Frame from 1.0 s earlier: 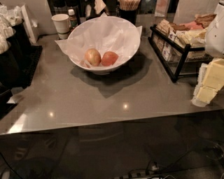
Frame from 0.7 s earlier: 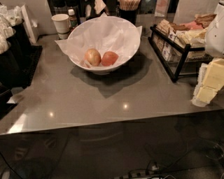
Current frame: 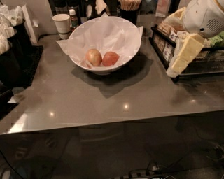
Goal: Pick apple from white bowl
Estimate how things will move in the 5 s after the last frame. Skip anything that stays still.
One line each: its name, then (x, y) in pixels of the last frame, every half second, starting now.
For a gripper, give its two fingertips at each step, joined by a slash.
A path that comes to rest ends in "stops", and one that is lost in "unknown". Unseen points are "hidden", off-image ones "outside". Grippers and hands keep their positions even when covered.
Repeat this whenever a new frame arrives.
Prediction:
robot gripper: (171, 74)/(166, 21) (156, 56)/(152, 6) (156, 53)/(155, 3) (143, 53)/(147, 10) (136, 54)/(141, 17) (131, 51)/(135, 24) (122, 52)/(125, 30) (112, 55)/(113, 35) (105, 58)/(106, 40) (106, 60)/(108, 43) (108, 62)/(109, 46)

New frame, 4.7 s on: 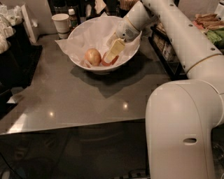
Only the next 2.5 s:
red apple: (110, 59) (110, 59) (110, 58) (110, 56) (111, 55) (119, 46)
robot gripper: (107, 60)/(109, 44) (108, 63)/(110, 47) (108, 64)/(109, 50) (108, 63)/(109, 51) (109, 61)/(111, 49) (116, 52)/(117, 39)

